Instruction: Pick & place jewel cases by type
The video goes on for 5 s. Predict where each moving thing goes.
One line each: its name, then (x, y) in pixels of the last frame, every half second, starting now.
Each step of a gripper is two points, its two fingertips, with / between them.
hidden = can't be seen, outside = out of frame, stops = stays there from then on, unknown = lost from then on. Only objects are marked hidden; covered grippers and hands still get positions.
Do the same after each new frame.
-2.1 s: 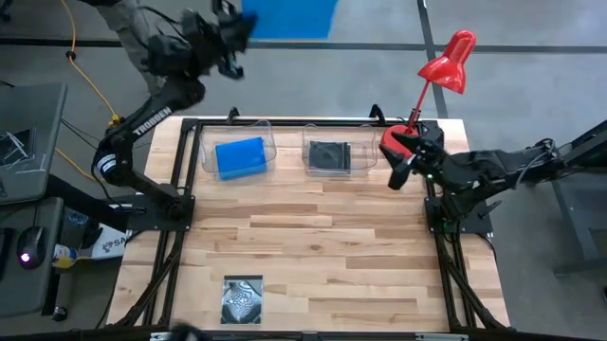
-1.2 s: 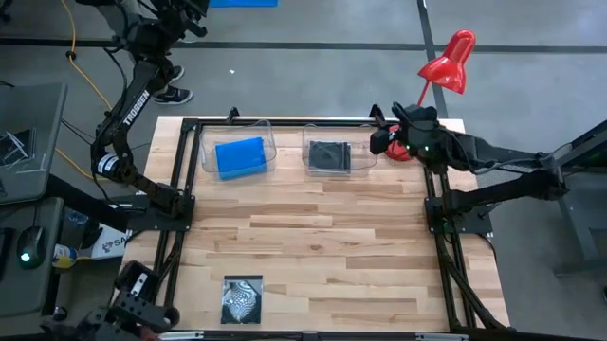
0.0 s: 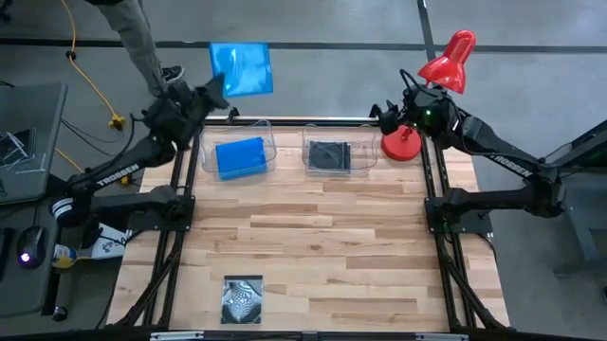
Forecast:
blue translucent jewel case: (242, 69) (235, 97) (228, 124) (228, 140) (234, 147) (241, 149) (245, 151) (245, 154) (244, 155) stops
robot's left gripper: (221, 70)/(222, 70) (218, 109)/(219, 109) (210, 129)/(211, 129) (214, 139)/(214, 139) (220, 145)/(221, 144) (226, 145)/(226, 144) (233, 146)/(234, 146) (231, 156)/(235, 155) (227, 151)/(232, 149) (223, 152)/(229, 151) (219, 144)/(225, 143)

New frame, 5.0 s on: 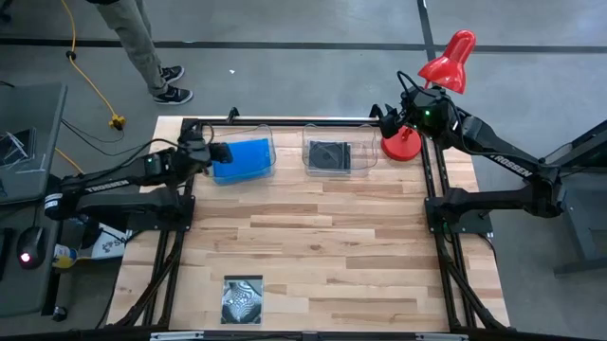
black CD jewel case: (242, 299) (242, 299) (242, 299) (242, 299) (242, 299) (242, 299) (242, 299) (242, 299) (242, 299) (244, 297) (261, 276)
robot's left gripper: (219, 144)/(225, 143) (222, 135)/(227, 138) (235, 179)/(234, 185) (215, 219)/(214, 220) (218, 220)/(218, 220) (225, 255)/(225, 255) (215, 299)/(215, 299) (208, 318)/(208, 318) (211, 318)/(211, 318) (220, 326)/(220, 326) (247, 301)/(247, 301)
robot's right gripper: (385, 104)/(400, 96) (377, 110)/(389, 101) (372, 114)/(384, 106) (373, 125)/(384, 117) (373, 126)/(385, 119) (370, 131)/(380, 122) (370, 132)/(379, 121) (369, 134)/(378, 122) (368, 136)/(376, 125) (367, 141)/(374, 129) (365, 145)/(371, 133)

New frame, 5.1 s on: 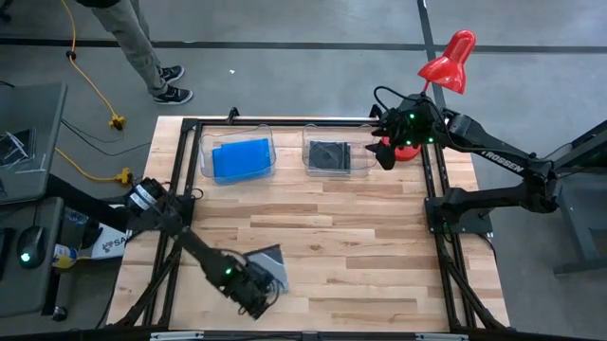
black CD jewel case: (266, 271) (286, 240) (297, 213) (298, 202) stops
robot's left gripper: (251, 293)/(251, 293) (273, 261)/(273, 261) (305, 230)/(305, 230) (298, 213)/(298, 213) (257, 181)/(257, 181) (274, 187)/(274, 187) (280, 196)/(280, 196) (275, 209)/(275, 209) (270, 203)/(271, 204) (270, 198)/(277, 200) (273, 198)/(281, 198)
robot's right gripper: (365, 146)/(371, 134) (362, 154)/(367, 142) (357, 161)/(362, 148) (359, 158)/(367, 148) (361, 156)/(370, 146) (358, 162)/(367, 151) (352, 180)/(358, 169) (355, 205)/(363, 195) (338, 201)/(347, 198) (337, 204)/(346, 201) (328, 207)/(337, 205)

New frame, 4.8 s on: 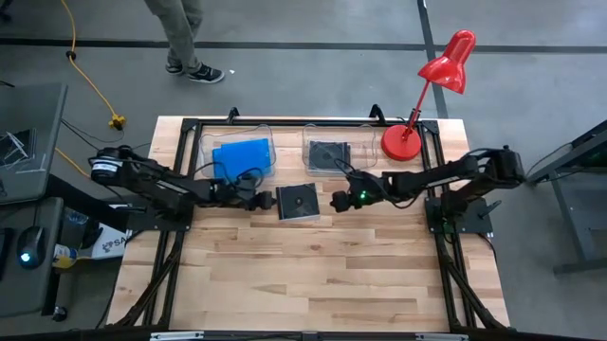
robot's left gripper: (270, 201)/(277, 201) (280, 199)/(288, 199) stops
robot's right gripper: (330, 203)/(339, 201) (324, 210)/(333, 208) (323, 210)/(332, 208) (322, 209)/(330, 208) (313, 213)/(322, 212) (311, 212)/(320, 211) (308, 214)/(316, 212) (306, 217)/(312, 215) (303, 217)/(308, 216) (300, 216)/(305, 213) (298, 213)/(301, 211)

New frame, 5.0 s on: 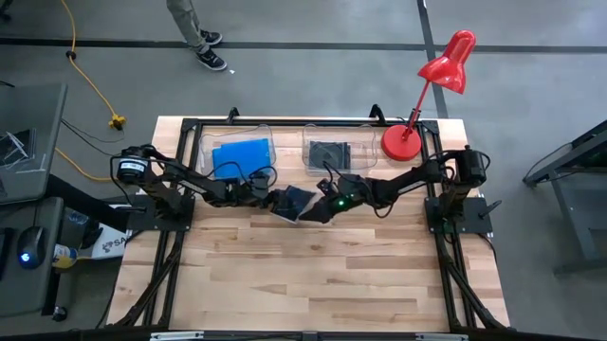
robot's left gripper: (282, 200)/(290, 201) (283, 199)/(291, 200) (291, 199)/(298, 199) (295, 199)/(302, 201) (295, 200)/(302, 202) (302, 204)/(307, 206) (303, 202)/(307, 207) (285, 206)/(290, 213) (288, 185)/(290, 198) (280, 180)/(282, 191) (281, 183)/(283, 193)
robot's right gripper: (298, 213)/(301, 211) (295, 212)/(301, 210) (290, 210)/(295, 205) (290, 211)/(295, 205) (290, 210)/(294, 205) (287, 213)/(291, 206) (296, 215)/(301, 208) (321, 221)/(329, 212) (332, 234)/(341, 226) stops

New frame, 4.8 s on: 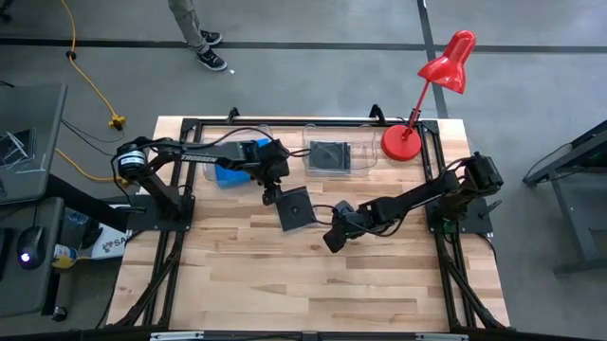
black CD jewel case: (296, 210) (296, 210) (296, 210) (296, 210) (296, 211) (299, 214) (305, 224) (309, 228) (310, 226) stops
robot's left gripper: (280, 183)/(282, 194) (292, 183)/(291, 195) (287, 193)/(288, 205) (277, 188)/(280, 197) (275, 184)/(278, 194) (277, 194)/(279, 203) (278, 217)/(278, 226) (289, 232)/(288, 241) (286, 221)/(288, 231) (279, 201)/(282, 211) (282, 198)/(284, 209)
robot's right gripper: (329, 237)/(339, 230) (330, 237)/(340, 229) (331, 236)/(340, 228) (331, 238)/(340, 231) (332, 241)/(342, 233) (333, 242)/(342, 234) (334, 246)/(345, 240) (329, 243)/(341, 241) (335, 254)/(346, 250) (336, 258)/(347, 254) (336, 258)/(347, 255)

